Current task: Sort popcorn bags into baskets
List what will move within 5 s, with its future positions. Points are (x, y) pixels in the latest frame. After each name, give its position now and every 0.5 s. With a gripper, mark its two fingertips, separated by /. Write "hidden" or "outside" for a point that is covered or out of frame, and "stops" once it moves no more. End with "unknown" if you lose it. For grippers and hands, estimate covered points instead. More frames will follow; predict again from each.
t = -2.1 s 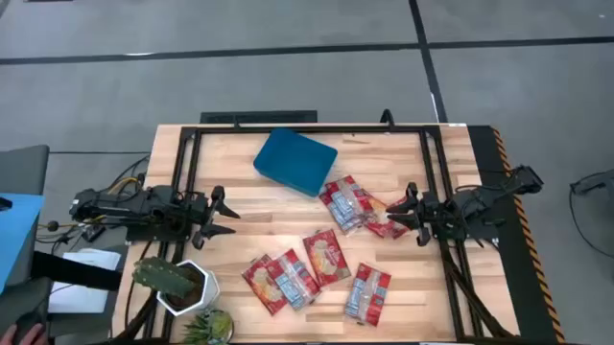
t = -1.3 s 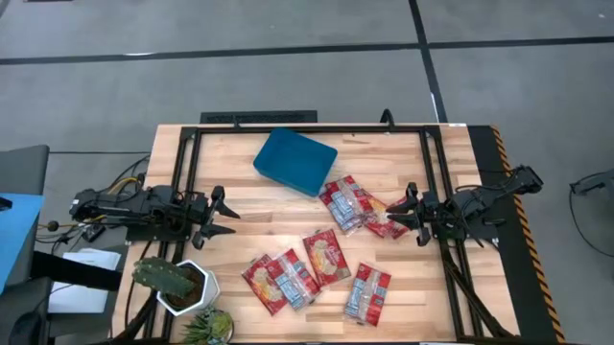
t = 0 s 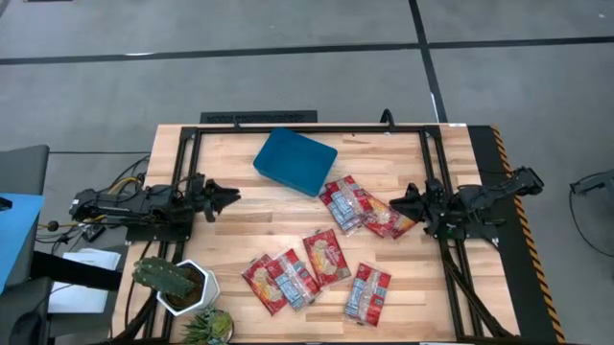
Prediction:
red popcorn bag: (349, 198) (349, 198) (349, 198) (349, 198) (349, 198) (349, 199) (350, 200) (349, 189) (324, 159) (303, 148) (297, 155)
robot's left gripper: (239, 189)/(239, 195) (234, 179)/(234, 179) (226, 167)/(226, 166) (213, 156)/(206, 157) (202, 143)/(199, 149) (207, 145)/(206, 151) (207, 145)/(206, 151) (207, 143)/(207, 149) (206, 142)/(206, 147) (206, 143)/(207, 148) (210, 147)/(211, 151)
robot's right gripper: (393, 206)/(390, 202) (401, 189)/(398, 186) (412, 160)/(411, 154) (376, 160)/(379, 147) (345, 179)/(356, 164) (344, 205)/(354, 192) (351, 203)/(352, 202) (356, 192)/(357, 192) (327, 155)/(327, 154) (294, 145)/(295, 145) (291, 156)/(293, 156)

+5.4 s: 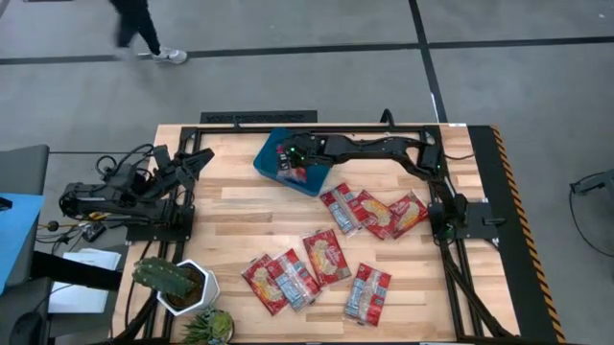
robot's right gripper: (288, 158)/(293, 157) (303, 164)/(307, 160) (305, 164)/(305, 164) (295, 144)/(296, 143) (299, 162)/(299, 161) (300, 177)/(300, 176) (287, 169)/(287, 168) (296, 176)/(296, 176) (291, 175)/(291, 174) (313, 171)/(315, 167) (346, 207)/(356, 196)

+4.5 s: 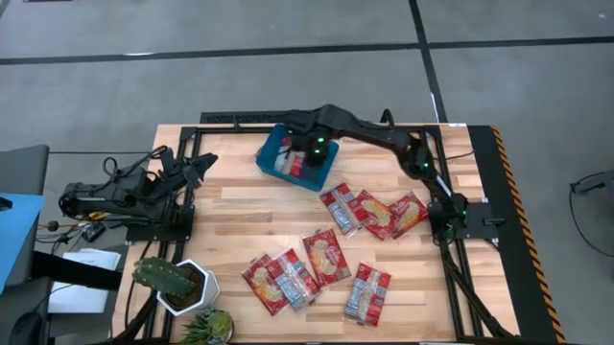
red popcorn bag: (344, 208) (344, 208) (344, 208) (334, 189) (323, 170) (312, 150) (315, 148) (319, 153) (317, 156) (315, 158) (313, 160)
robot's right gripper: (313, 171)/(315, 167) (346, 207)/(356, 196) (349, 219)/(360, 210) (349, 210)/(350, 210) (357, 208)/(357, 208) (319, 160)/(319, 160) (318, 159)/(318, 159) (321, 163)/(322, 163) (316, 162)/(324, 163) (324, 140)/(331, 139) (323, 146)/(326, 146)

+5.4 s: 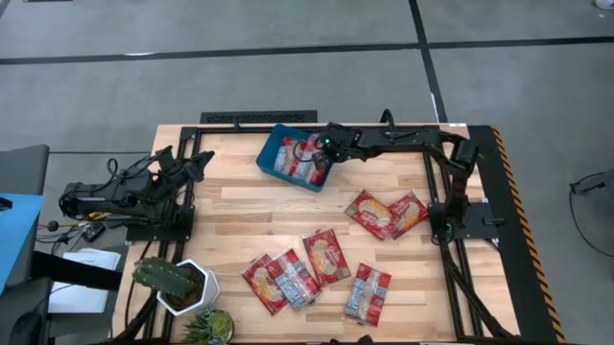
red popcorn bag: (372, 214) (372, 214) (372, 214) (372, 214) (371, 211) (334, 181) (289, 149) (281, 145) (282, 148) stops
robot's right gripper: (326, 154)/(326, 154) (343, 175)/(345, 174) (373, 212)/(384, 199) (375, 216)/(383, 204) (376, 210)/(377, 209) (343, 185)/(343, 185) (288, 146)/(289, 146) (286, 145)/(288, 146) (283, 145)/(290, 147) (291, 140)/(302, 137) (364, 183)/(370, 171)

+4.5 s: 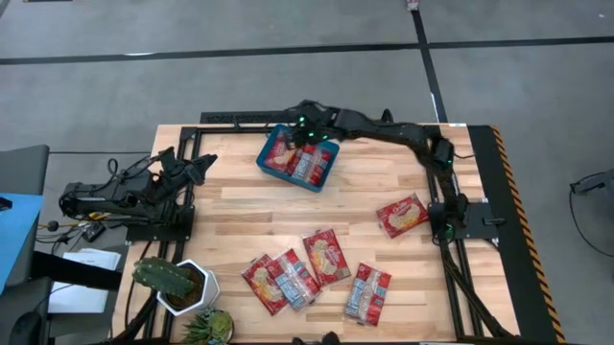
red popcorn bag: (402, 215) (402, 215) (402, 215) (405, 215) (380, 209) (347, 167) (325, 160) (313, 163) stops
robot's right gripper: (291, 140)/(302, 137) (364, 183)/(370, 171) (394, 217)/(395, 203) (400, 220)/(399, 210) (372, 211)/(372, 211) (340, 170)/(340, 170) (311, 150)/(311, 149) (314, 162)/(313, 160) (323, 182)/(323, 169) (359, 240)/(365, 227) (369, 290)/(385, 286)

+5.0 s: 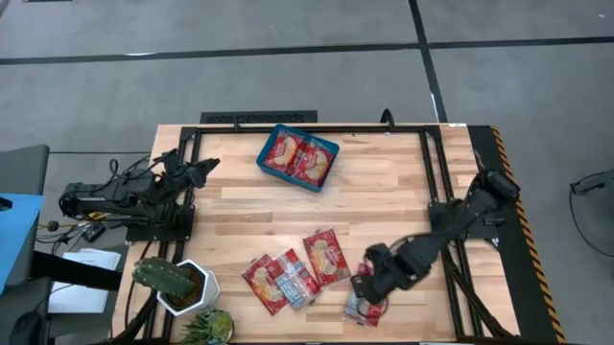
red popcorn bag: (367, 294) (369, 293) (370, 292) (371, 283) (362, 244) (342, 192) (327, 177) (312, 162) stops
robot's right gripper: (369, 290)/(385, 286) (375, 289)/(392, 288) (367, 295)/(383, 295) (380, 277)/(381, 277) (376, 239)/(376, 238) (346, 182)/(346, 182) (319, 149)/(319, 149) (315, 161)/(319, 160) (307, 149)/(317, 146) (303, 161)/(307, 159) (300, 160)/(305, 158)

